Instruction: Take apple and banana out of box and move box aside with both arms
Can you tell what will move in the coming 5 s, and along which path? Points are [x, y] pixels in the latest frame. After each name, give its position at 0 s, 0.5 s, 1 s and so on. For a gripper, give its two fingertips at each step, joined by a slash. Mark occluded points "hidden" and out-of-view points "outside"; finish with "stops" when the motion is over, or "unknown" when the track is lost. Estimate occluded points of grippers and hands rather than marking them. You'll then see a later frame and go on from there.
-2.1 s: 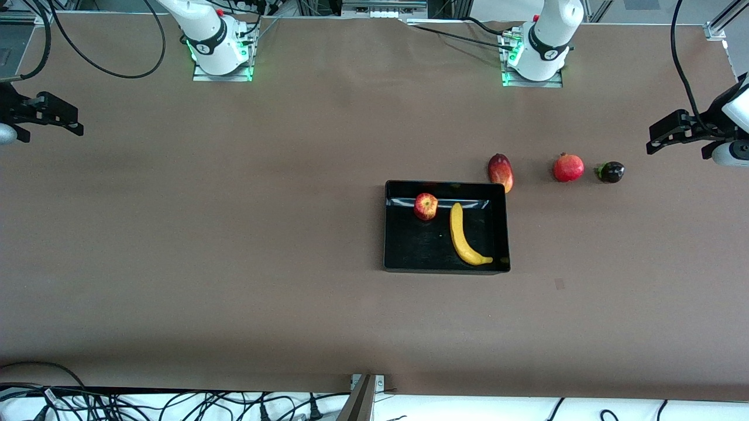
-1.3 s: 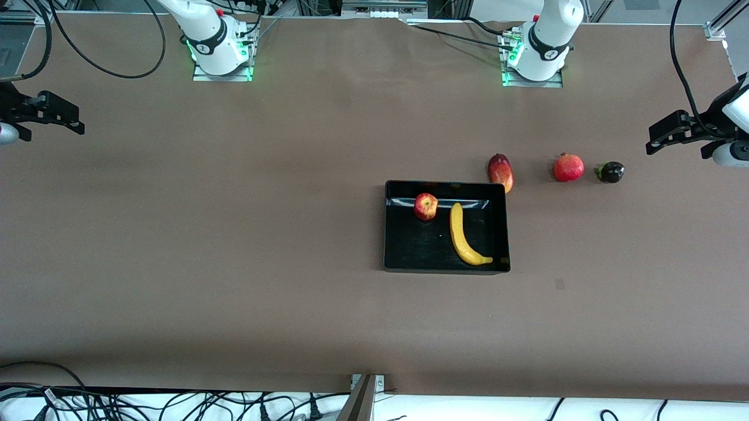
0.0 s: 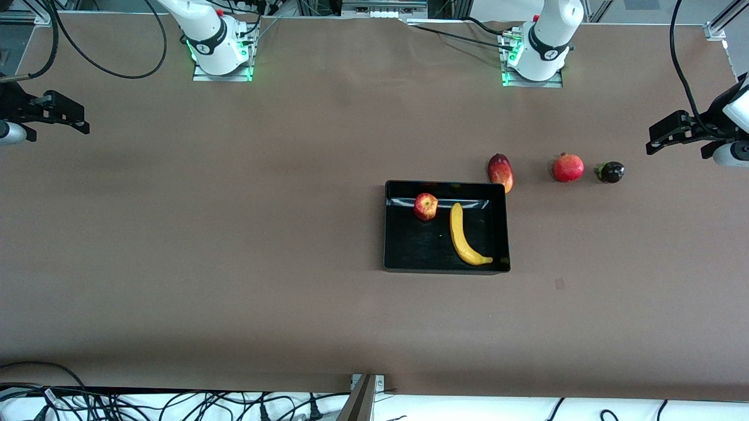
robot's left gripper: [648, 150]/[700, 154] [636, 159]/[684, 161] [622, 165]/[669, 164] [561, 196]/[604, 189] [505, 221]/[542, 209] [453, 224]/[486, 212] [420, 215]/[449, 205] [416, 211]/[444, 202] [415, 210]/[442, 201] [410, 208]/[438, 198] [414, 207]/[433, 199]

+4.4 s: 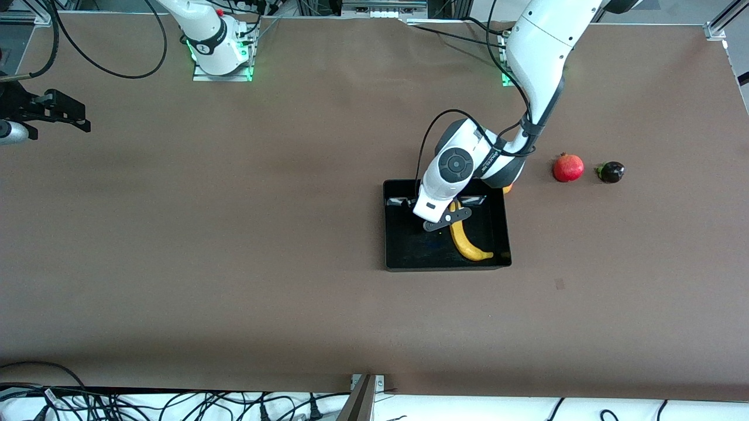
red-yellow apple: hidden hidden hidden hidden [598, 220] [581, 243] [567, 251] [562, 251] stops
robot's left gripper: [411, 208]/[438, 198] [413, 207]/[433, 199] [416, 204]/[435, 197] [458, 195]/[482, 187] [569, 212]/[594, 210] [563, 242]/[586, 242] [549, 251]/[570, 249] [543, 250]/[571, 247] [542, 235]/[576, 231] [495, 221]/[528, 212] [465, 229]/[496, 219]

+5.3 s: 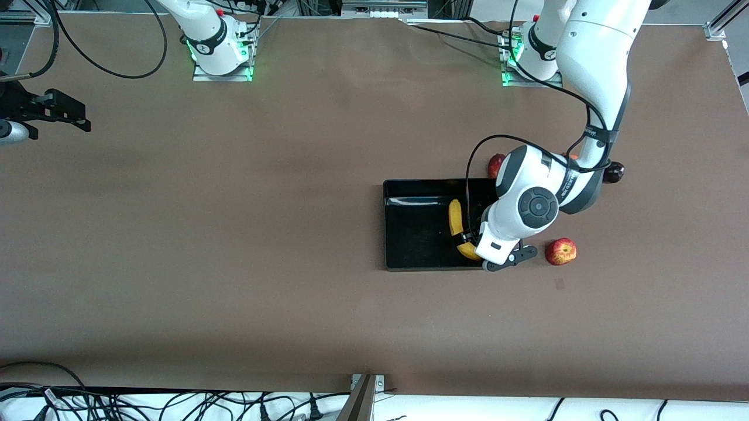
yellow banana: [465, 234] [465, 234] [465, 234] [465, 234] [466, 232] [469, 223] [475, 208] [516, 204] [583, 213] [609, 239] [613, 249]
robot's left gripper: [460, 239]/[490, 228] [455, 243]/[483, 231] [451, 245]/[479, 233] [452, 246]/[477, 233] [459, 243]/[469, 238] [461, 236]/[472, 231] [466, 221]/[478, 216] [491, 210]/[504, 206] [569, 224]/[582, 223] [596, 248]/[610, 248] [601, 256]/[613, 255]

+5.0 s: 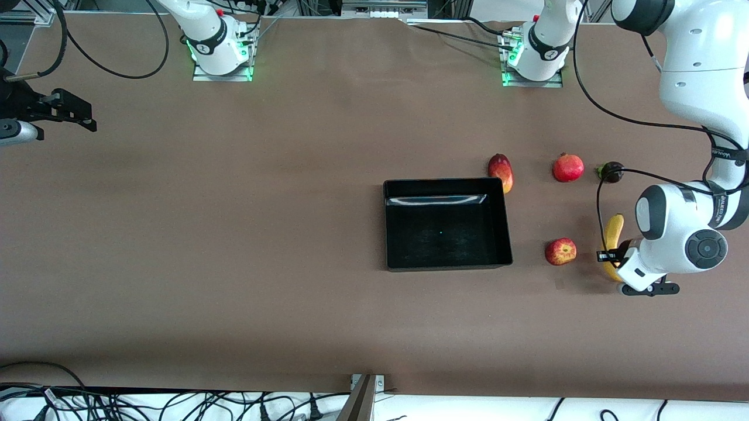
robot's left gripper: [602, 256]/[614, 256] [602, 259]/[614, 258] [596, 260]/[626, 259] [608, 253]/[645, 252] [608, 220]/[649, 219] [634, 182]/[680, 180] [634, 171]/[681, 170] stops
robot's right gripper: [44, 135]/[93, 127] [44, 135]/[93, 127] [44, 135]/[93, 127] [44, 135]/[93, 127] [45, 135]/[93, 127] [71, 135]/[116, 125] [155, 172]/[196, 166] [269, 195]/[307, 196] [339, 210]/[373, 211] [363, 212]/[396, 214] [375, 213]/[405, 215]

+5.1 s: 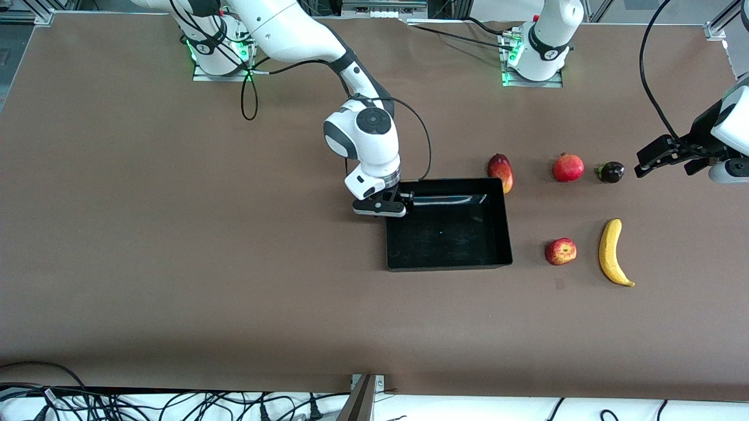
black rectangular box: [447, 225] [444, 230] [399, 233] [351, 235] [271, 233] [217, 230] [202, 226] stops
robot's right gripper: [376, 215]/[403, 218] [384, 223]/[387, 223] [371, 237]/[372, 237] [322, 226]/[323, 226] [208, 224]/[209, 223] [160, 223]/[162, 223] [145, 221]/[147, 221] [145, 221]/[151, 220] [125, 216]/[156, 214] [88, 193]/[128, 188] [66, 160]/[111, 154]

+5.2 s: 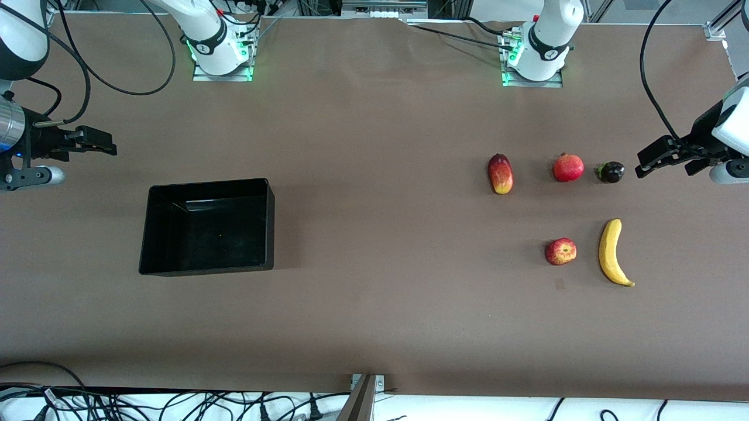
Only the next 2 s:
robot's right gripper: [68, 156]/[112, 151] [39, 146]/[89, 141] [30, 150]/[78, 150] [22, 127]/[72, 127] [26, 139]/[76, 138]

